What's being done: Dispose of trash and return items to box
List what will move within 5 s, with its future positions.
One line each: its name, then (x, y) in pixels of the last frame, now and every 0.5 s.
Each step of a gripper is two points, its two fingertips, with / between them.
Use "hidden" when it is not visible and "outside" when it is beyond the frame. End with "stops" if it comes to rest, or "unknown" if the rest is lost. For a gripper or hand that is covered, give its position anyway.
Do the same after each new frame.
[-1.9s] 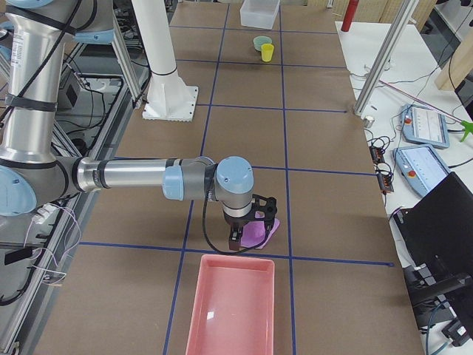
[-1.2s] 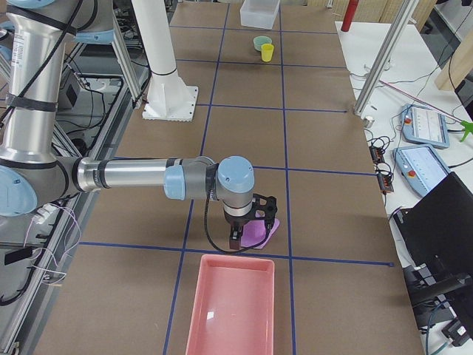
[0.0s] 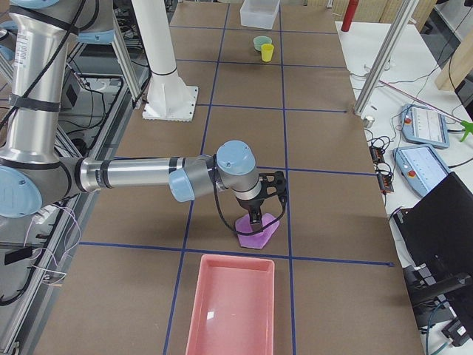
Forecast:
yellow cup: (268, 53) (268, 53) (268, 53) (268, 53) (271, 38) (275, 18) (271, 6) (268, 5) (267, 10) stops
left gripper: (257, 231)/(257, 226) (263, 222)/(263, 217) (267, 213)/(267, 209) stops
right gripper: outside outside (268, 43)/(268, 40) (268, 49)/(268, 46) (272, 36)/(272, 33) (277, 15)/(277, 12) outside outside outside (266, 9)/(266, 6) outside

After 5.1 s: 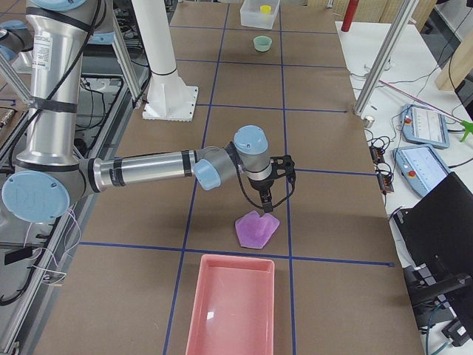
light green bowl: (262, 44) (262, 44) (262, 44) (262, 44) (264, 35) (266, 25) (267, 10) hidden hidden hidden hidden
right gripper: outside outside (269, 37)/(269, 34) (267, 43)/(267, 40) (268, 33)/(268, 31) (269, 23)/(269, 21) (272, 7)/(272, 5) outside outside outside outside

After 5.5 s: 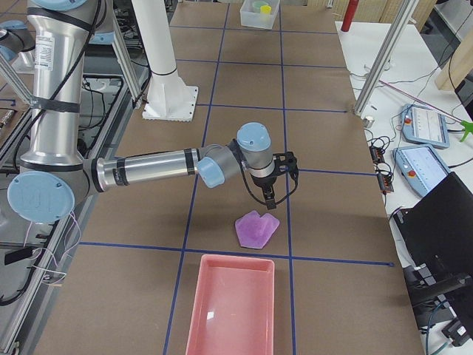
left gripper: (271, 209)/(271, 205) (271, 209)/(271, 204) (272, 208)/(272, 204) (272, 206)/(272, 201) (275, 197)/(275, 193) (271, 205)/(271, 199) (266, 215)/(266, 209) (261, 224)/(261, 218) (258, 226)/(258, 220) (255, 226)/(255, 221) (255, 223)/(255, 219)

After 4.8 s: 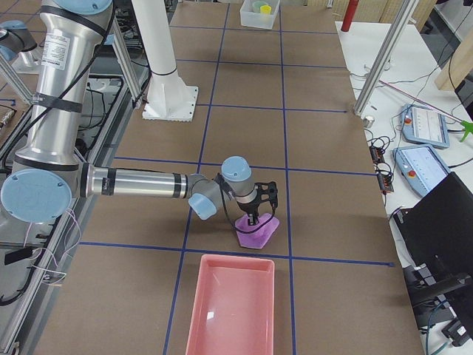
purple cloth: (256, 229) (259, 219) (259, 222) (248, 242) (236, 267) (232, 284) (229, 298) (232, 299) stops
left gripper: (253, 226)/(253, 222) (257, 217)/(257, 214) (257, 221)/(257, 218) (247, 242)/(247, 239) (237, 268)/(237, 265) (232, 290)/(232, 286) (231, 302)/(231, 298) (246, 276)/(247, 270) (262, 249)/(262, 243) (253, 241)/(254, 236) (245, 240)/(246, 235)

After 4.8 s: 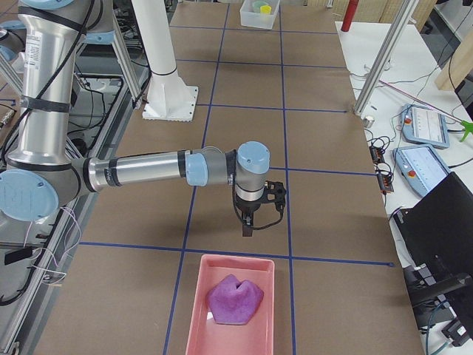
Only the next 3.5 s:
left gripper: (247, 237)/(248, 231) (243, 246)/(244, 241) (242, 247)/(243, 241) (242, 236)/(242, 230) (242, 233)/(243, 227) stops

